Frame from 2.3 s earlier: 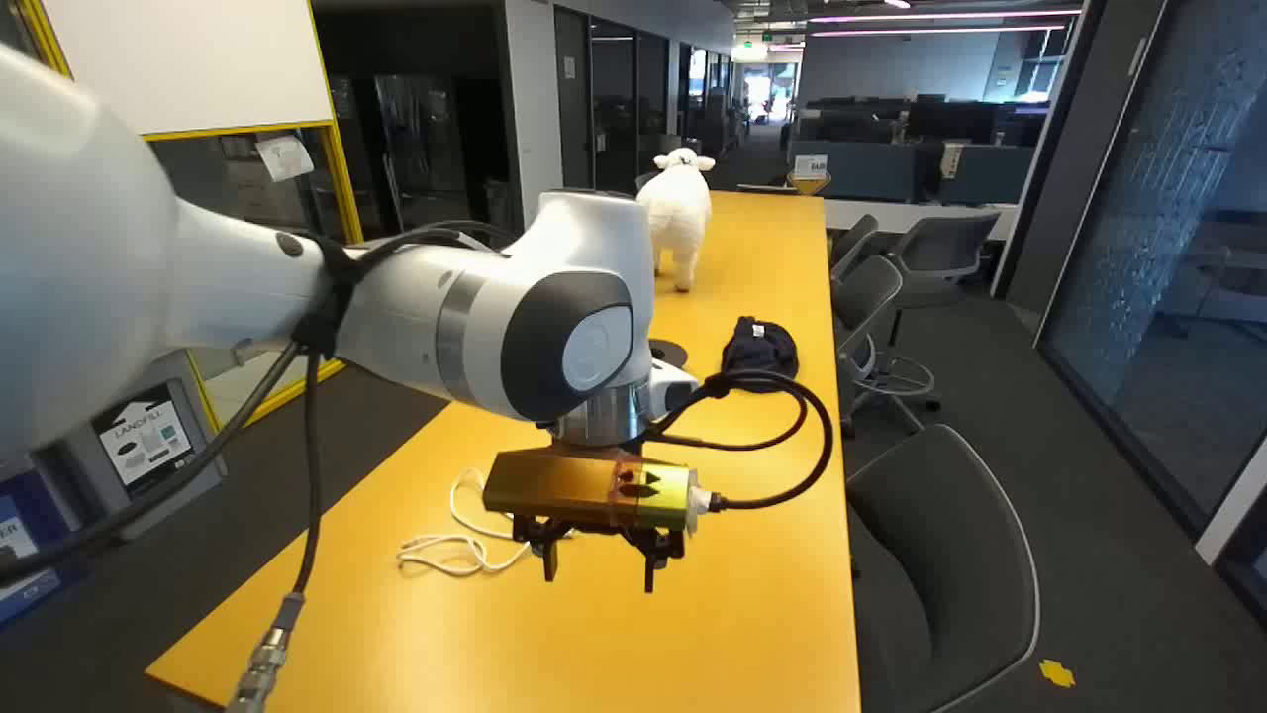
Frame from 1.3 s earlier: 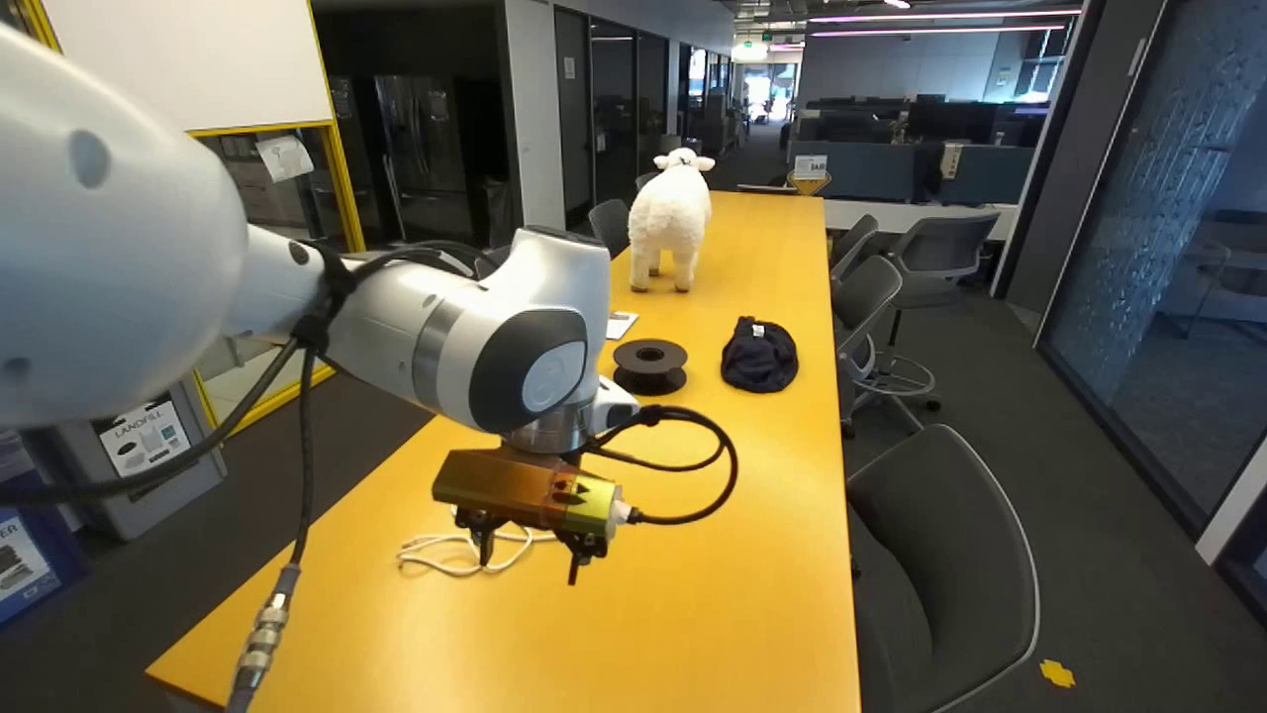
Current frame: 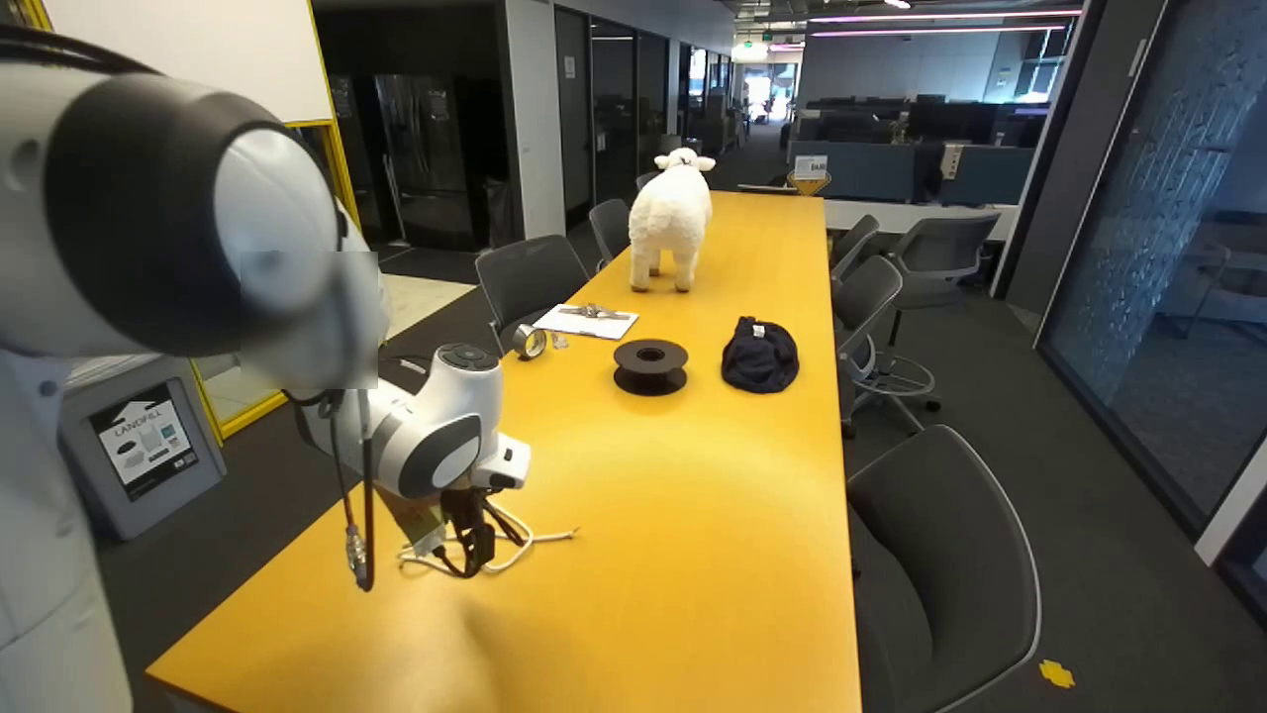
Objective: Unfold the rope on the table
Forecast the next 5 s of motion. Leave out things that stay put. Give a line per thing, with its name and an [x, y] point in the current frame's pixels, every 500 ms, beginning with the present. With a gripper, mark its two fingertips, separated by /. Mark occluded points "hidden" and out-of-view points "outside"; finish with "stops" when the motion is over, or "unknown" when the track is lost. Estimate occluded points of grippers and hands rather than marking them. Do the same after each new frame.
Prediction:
white rope: [475, 539] [475, 539] [475, 539] [475, 539] [481, 533] [488, 526] [504, 522] [555, 545] [587, 573] [616, 599] [626, 615]
gripper: [472, 568]/[441, 528] [444, 557]/[428, 517] [457, 553]/[447, 513] [460, 550]/[452, 520] [457, 537]/[455, 530] [473, 512]/[473, 510] [532, 493]/[531, 492] [626, 532]/[625, 530] [688, 590]/[686, 588] [651, 619]/[649, 617] [703, 709]/[701, 707]

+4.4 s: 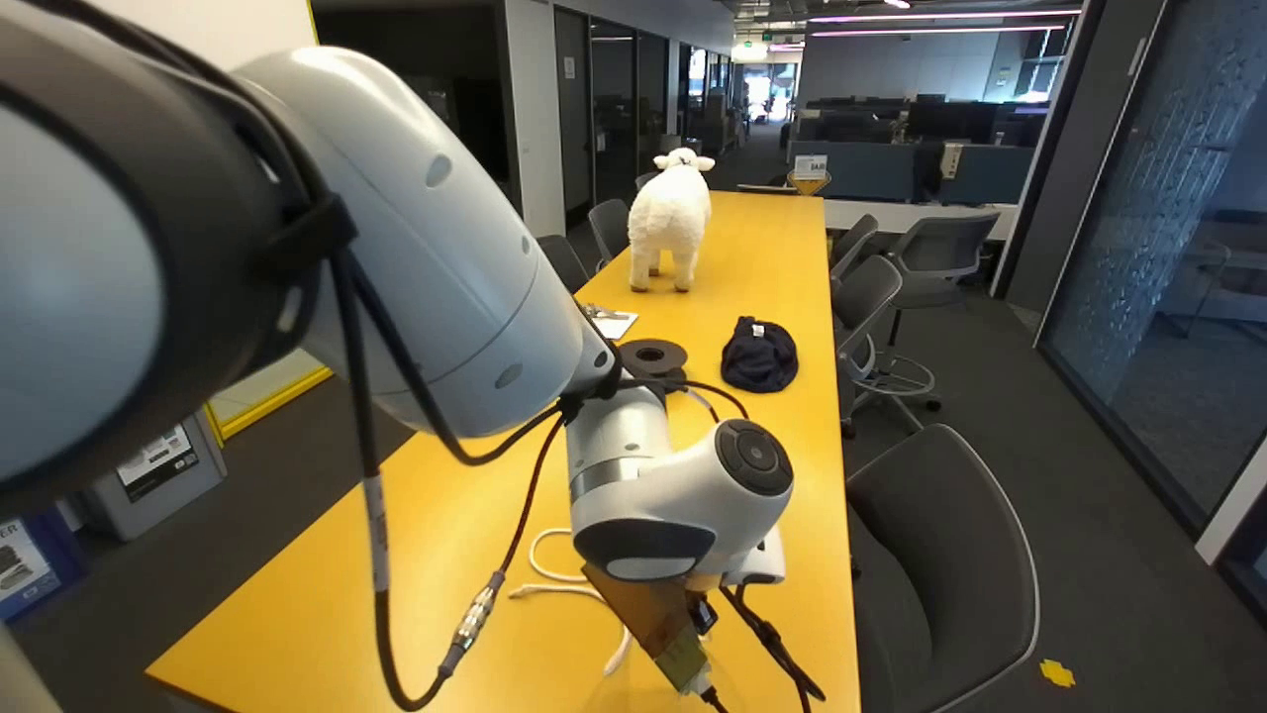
white rope: [614, 596] [624, 612] [634, 627] [636, 637] [626, 636] stops
gripper: [654, 609]/[653, 607] [690, 689]/[688, 687] outside outside [701, 671]/[646, 627] [572, 588]/[533, 549] [562, 582]/[537, 540] [574, 597]/[561, 552] [581, 602]/[574, 556] [583, 609]/[577, 571] [585, 596]/[583, 584]

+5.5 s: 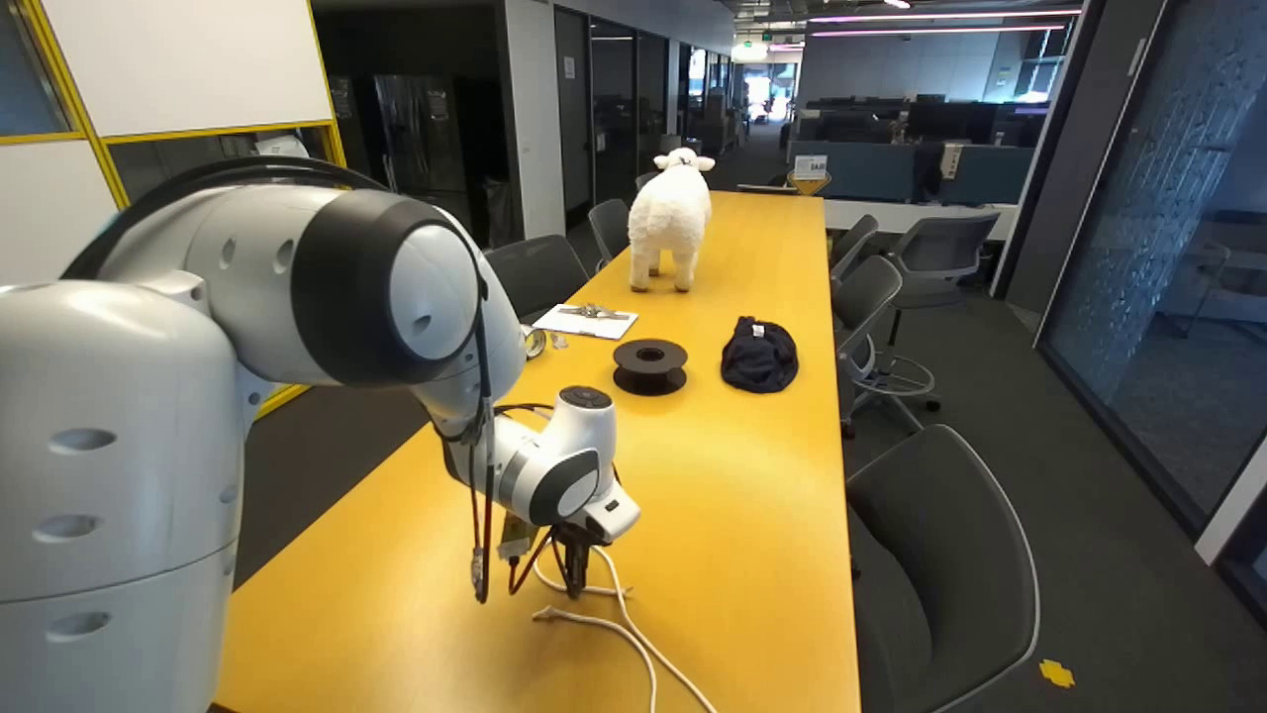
white rope: [616, 634] [592, 630] [575, 631] [569, 633] [567, 634] [560, 633] stops
gripper: [573, 592]/[573, 590] [503, 579]/[504, 578] [449, 574]/[449, 572] [460, 581]/[461, 580] [479, 615]/[480, 613] [448, 610]/[449, 608] [424, 586]/[425, 584] [420, 596]/[424, 584] [431, 607]/[425, 570] [494, 556]/[457, 523] [508, 504]/[440, 486]

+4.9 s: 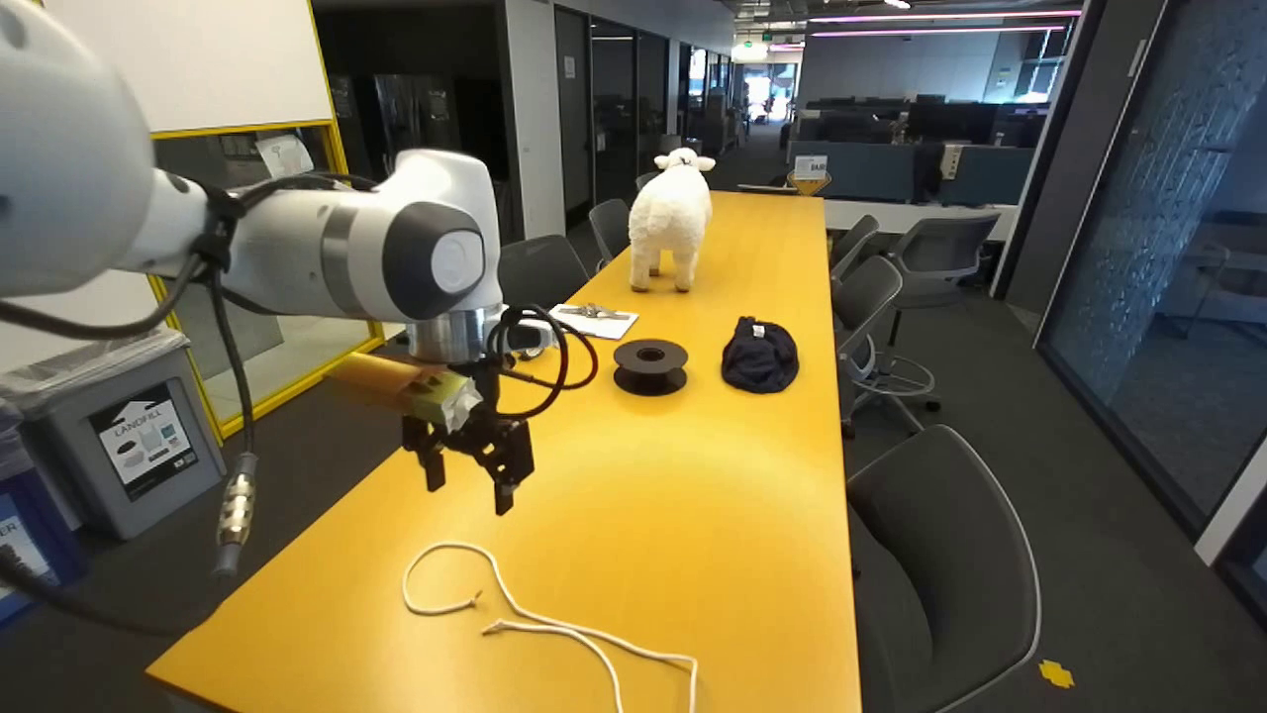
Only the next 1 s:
gripper: [507, 510]/[443, 490] [521, 501]/[434, 494] [530, 526]/[436, 523]

